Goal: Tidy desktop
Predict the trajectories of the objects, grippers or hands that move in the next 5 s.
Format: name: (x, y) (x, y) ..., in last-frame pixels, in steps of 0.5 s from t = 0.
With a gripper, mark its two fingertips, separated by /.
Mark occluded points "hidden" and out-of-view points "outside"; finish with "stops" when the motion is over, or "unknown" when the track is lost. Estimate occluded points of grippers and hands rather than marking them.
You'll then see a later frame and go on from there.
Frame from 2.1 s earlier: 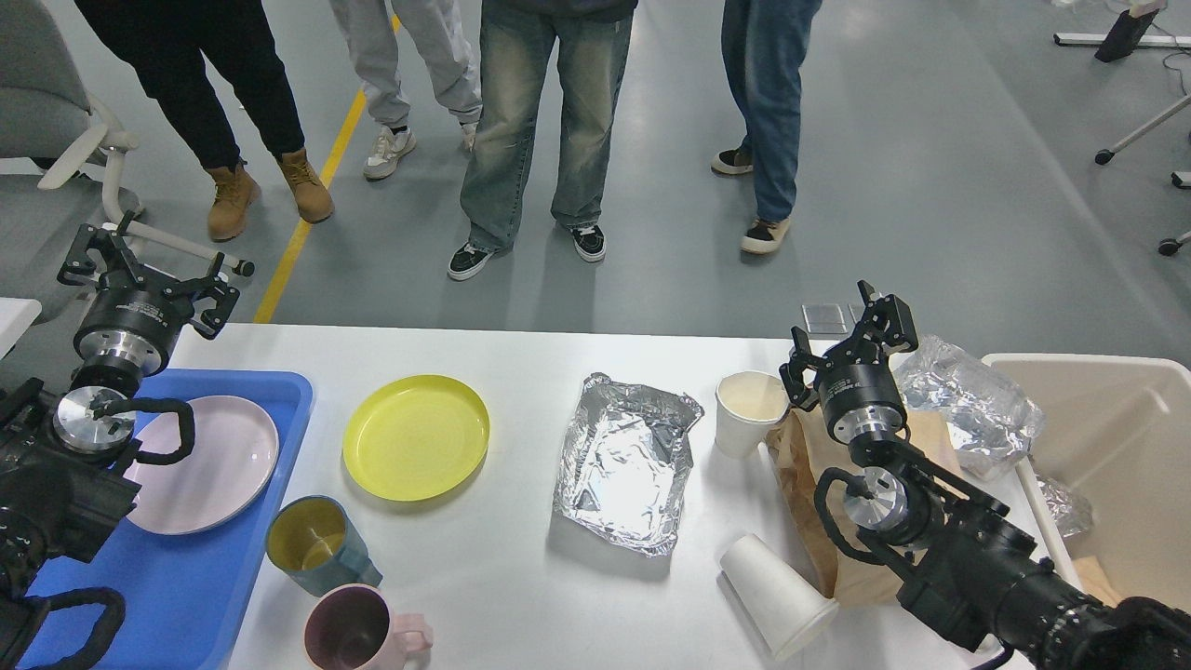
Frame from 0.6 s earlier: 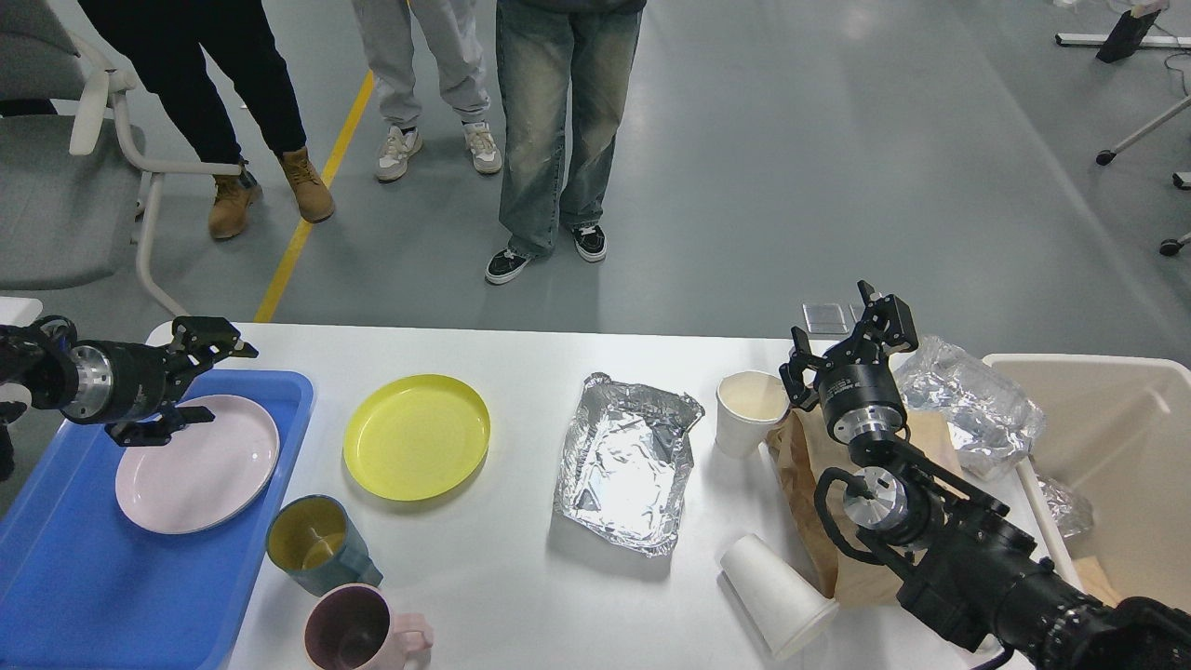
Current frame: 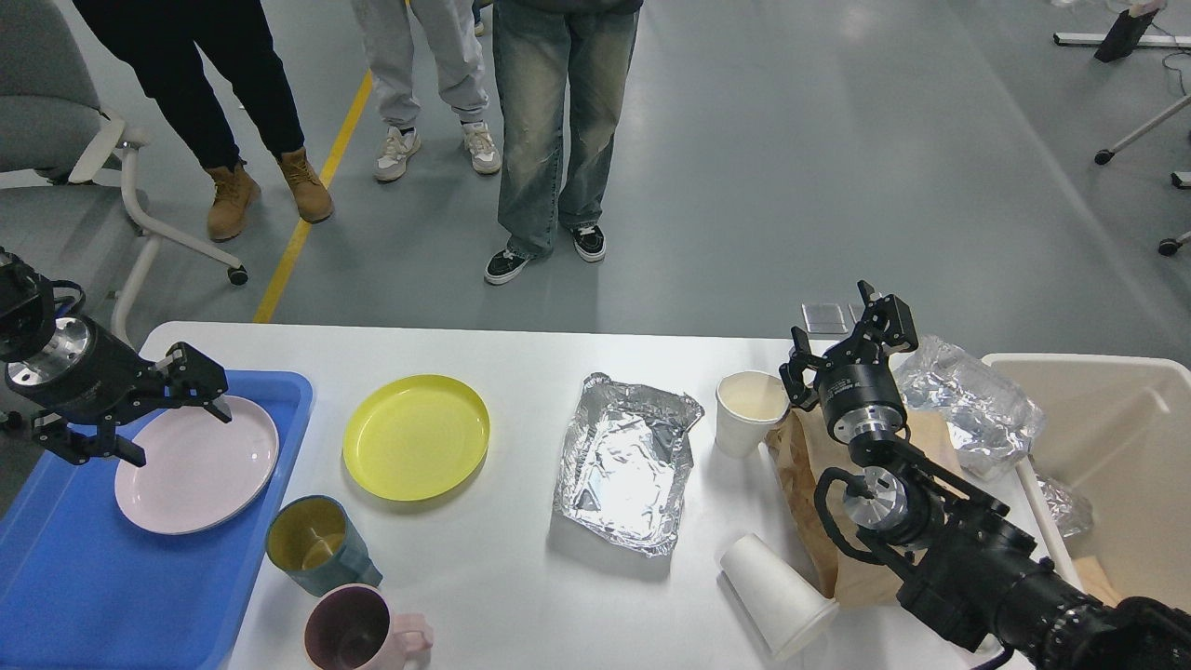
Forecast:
teal mug with yellow interior: (322, 547) (322, 547) (322, 547) (322, 547) (322, 547) (324, 528) (263, 454) (160, 507) (60, 564) (24, 586) (24, 590)
pink mug: (361, 635) (361, 635) (361, 635) (361, 635) (361, 635) (359, 641) (352, 663) stops
robot's left gripper: (221, 415)/(142, 453) (173, 466)/(66, 488) (294, 554)/(202, 568) (295, 536)/(208, 548) (306, 549)/(272, 555) (289, 560)/(289, 560) (204, 465)/(204, 465) outside outside outside outside

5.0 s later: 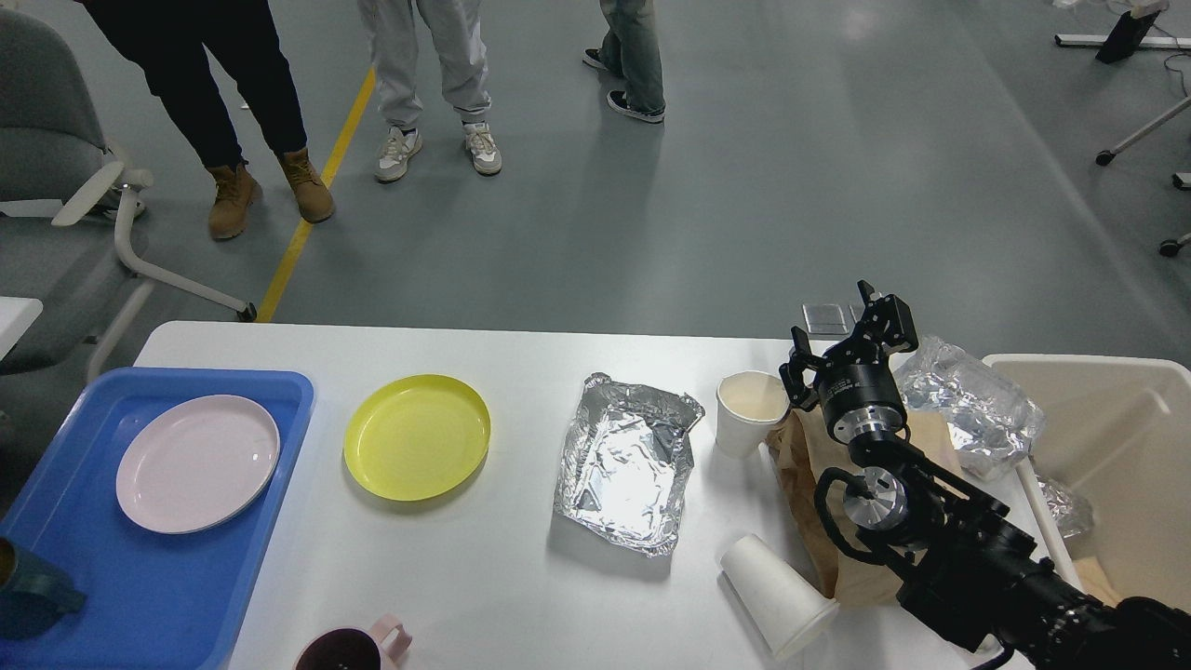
pink mug: (352, 663) (352, 663) (352, 663) (352, 663) (352, 663) (353, 663) (361, 663) (365, 620) (197, 536) (106, 581) (133, 592)
robot's left gripper: outside (71, 437)/outside (350, 445)/(264, 446) (378, 555)/(287, 550) (356, 649)/(266, 646) (355, 657)/(283, 653) (322, 668)/(322, 668) (331, 623)/(331, 623) (147, 550)/(147, 550) (52, 602)/(52, 602) (103, 617)/(86, 623)

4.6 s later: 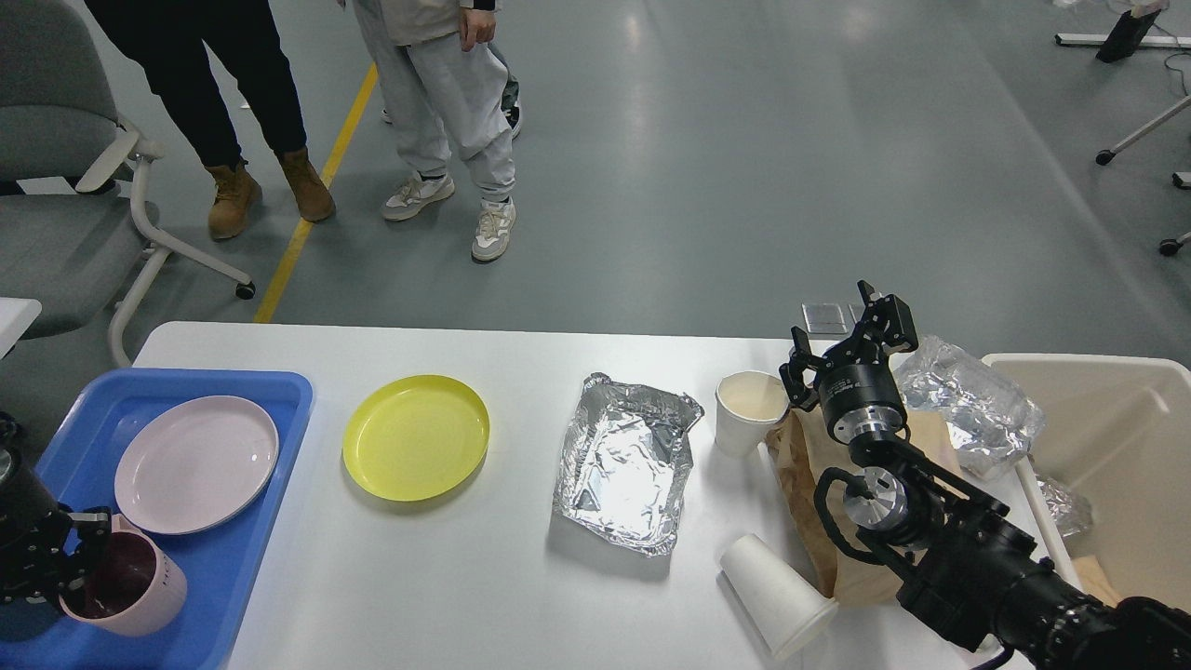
pink mug: (123, 581) (136, 595) (147, 607) stops
yellow plate: (417, 437) (417, 437) (417, 437) (417, 437) (417, 437) (417, 437) (417, 437) (409, 446) (406, 479) (375, 433) (288, 388)
robot's left gripper: (67, 603)/(67, 603) (109, 615)/(81, 626) (127, 564)/(29, 597) (211, 372)/(121, 389) (319, 385)/(247, 393) (372, 426)/(308, 438) (386, 443)/(326, 460) (352, 472)/(321, 483) (335, 520)/(335, 520) (311, 471)/(311, 471) (164, 372)/(164, 372)

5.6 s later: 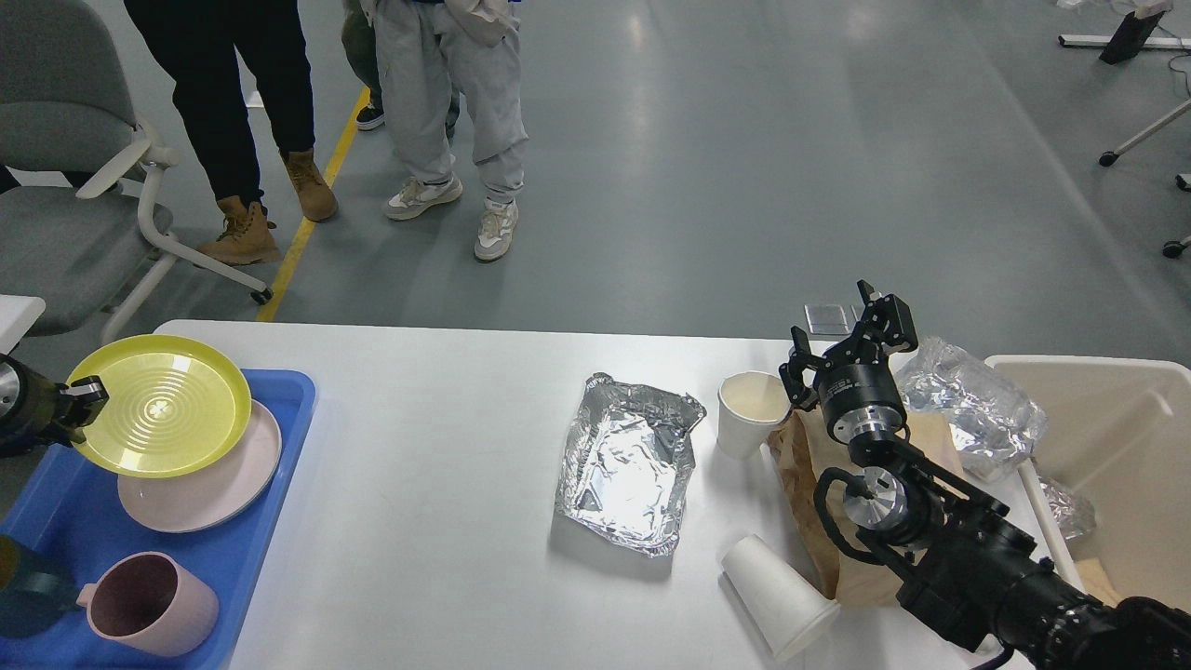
yellow plate: (158, 406) (193, 443) (197, 461) stops
robot's left gripper: (71, 438)/(71, 438) (119, 455)/(90, 468) (132, 403)/(59, 440) (170, 310)/(121, 366) (166, 250)/(207, 315) (122, 203)/(202, 245) (138, 200)/(218, 241) (178, 187)/(257, 231) (289, 222)/(360, 261) (360, 272)/(424, 310) (362, 284)/(429, 318)

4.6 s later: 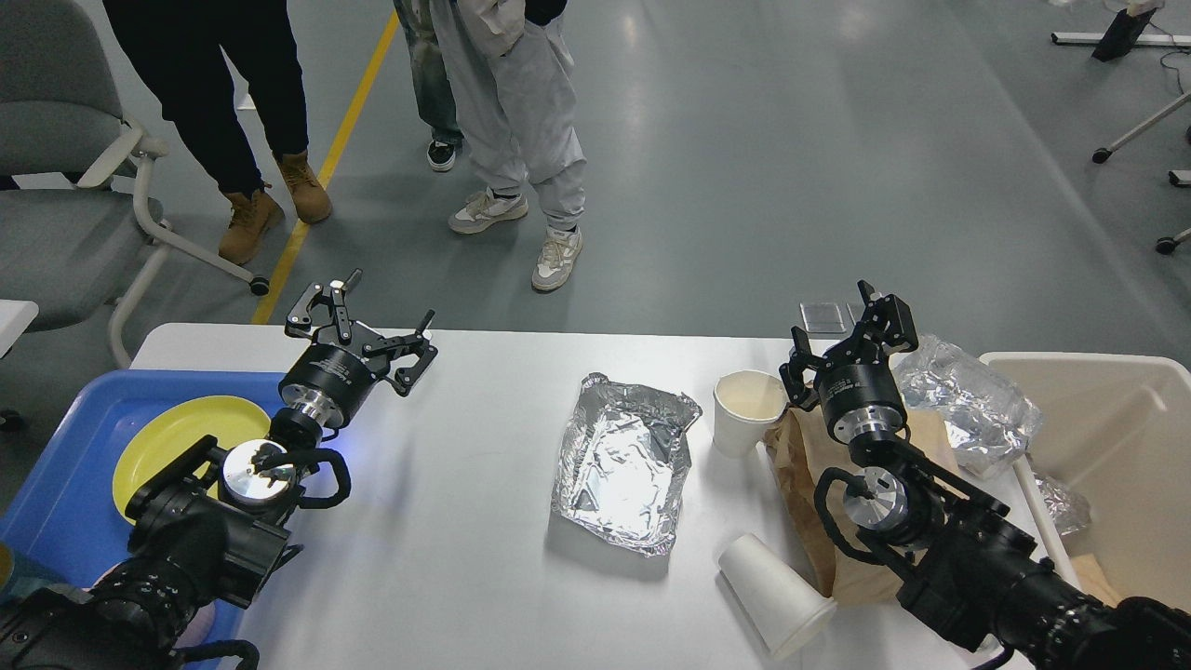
robot's right gripper: (855, 279)/(796, 321) (855, 279)/(796, 321) (856, 279)/(796, 321) (856, 278)/(796, 321) (874, 224)/(811, 269) (936, 202)/(870, 249) (960, 223)/(896, 269) (1013, 179)/(942, 228) (871, 140)/(852, 206) (788, 277)/(841, 314) (734, 351)/(795, 377)

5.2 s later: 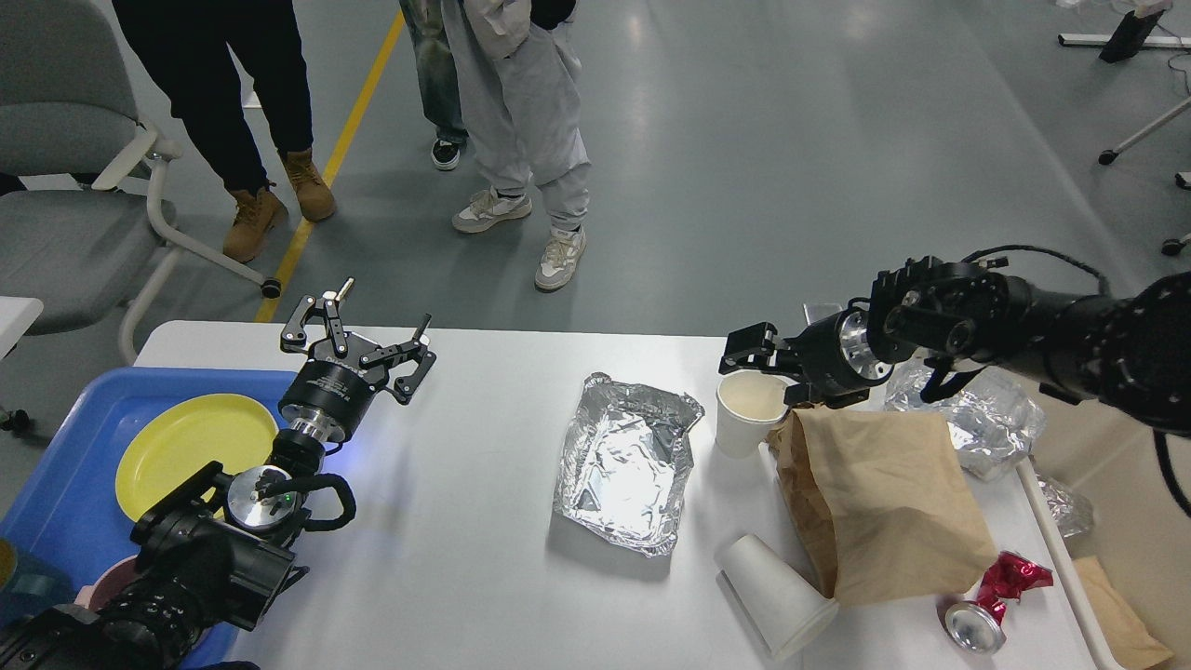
white paper cup: (748, 413) (743, 414) (738, 416) (727, 448) (729, 447) (727, 451) (726, 451) (731, 443) (750, 421) (818, 259) (983, 180)
brown paper bag: (884, 504) (884, 506) (884, 506) (883, 508) (881, 513) (885, 515) (892, 517) (896, 517) (901, 516) stops
robot's right gripper: (717, 373)/(775, 399) (723, 385)/(774, 406) (723, 377)/(778, 400) (737, 387)/(790, 411) (721, 386)/(775, 411) (719, 429)/(775, 456) (745, 442)/(769, 454) (752, 453)/(752, 453) (760, 420)/(760, 420) (822, 252)/(822, 252) (987, 167)/(987, 167)

